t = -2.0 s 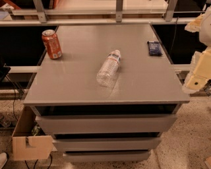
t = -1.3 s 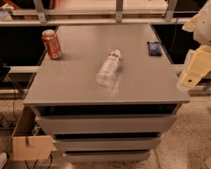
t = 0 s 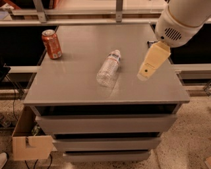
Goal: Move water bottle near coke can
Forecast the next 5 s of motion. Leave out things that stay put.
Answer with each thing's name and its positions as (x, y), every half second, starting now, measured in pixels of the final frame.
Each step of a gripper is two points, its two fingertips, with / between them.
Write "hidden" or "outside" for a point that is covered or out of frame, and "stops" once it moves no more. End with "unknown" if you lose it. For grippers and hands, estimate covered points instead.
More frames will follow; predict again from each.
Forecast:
clear plastic water bottle: (109, 68) (109, 68) (109, 68) (109, 68) (109, 68) (109, 68) (109, 68) (110, 69) (110, 69) (111, 68) (115, 62)
robot gripper with yellow fingers: (141, 78)/(159, 29) (132, 73)/(152, 26) (117, 66)/(140, 27) (98, 63)/(128, 34) (82, 68)/(123, 48) (77, 72)/(120, 53) (78, 76)/(121, 59) (85, 78)/(125, 64) (92, 81)/(126, 70) (101, 81)/(122, 73) (109, 75)/(126, 67)

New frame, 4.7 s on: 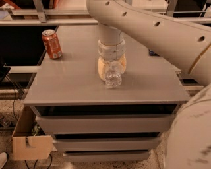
clear plastic water bottle: (112, 67) (117, 59) (118, 53) (117, 47) (113, 44) (108, 42) (99, 39) (87, 37) (83, 39) (80, 39) (70, 40)
robot gripper with yellow fingers: (104, 80)/(123, 73) (111, 73)/(127, 64) (114, 66)/(127, 57) (114, 61)/(125, 51) (111, 58)/(121, 47) (107, 56)/(116, 45) (101, 53)/(108, 42) (93, 52)/(97, 40) (91, 52)/(94, 40) (89, 52)/(91, 40) (82, 51)/(82, 39)

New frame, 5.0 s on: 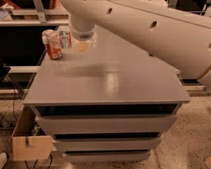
clear plastic water bottle: (70, 40) (63, 42) (59, 45) (57, 47) (59, 49) (61, 49) (62, 49) (62, 48) (62, 48) (66, 56) (66, 56)
robot gripper with yellow fingers: (82, 51)/(82, 39) (76, 51)/(75, 39) (72, 52)/(69, 40) (70, 53)/(67, 42) (72, 55)/(69, 43) (74, 55)/(71, 43) (75, 55)/(71, 43) (75, 54)/(70, 42) (75, 54)/(69, 41) (80, 62)/(55, 28) (80, 61)/(57, 26)

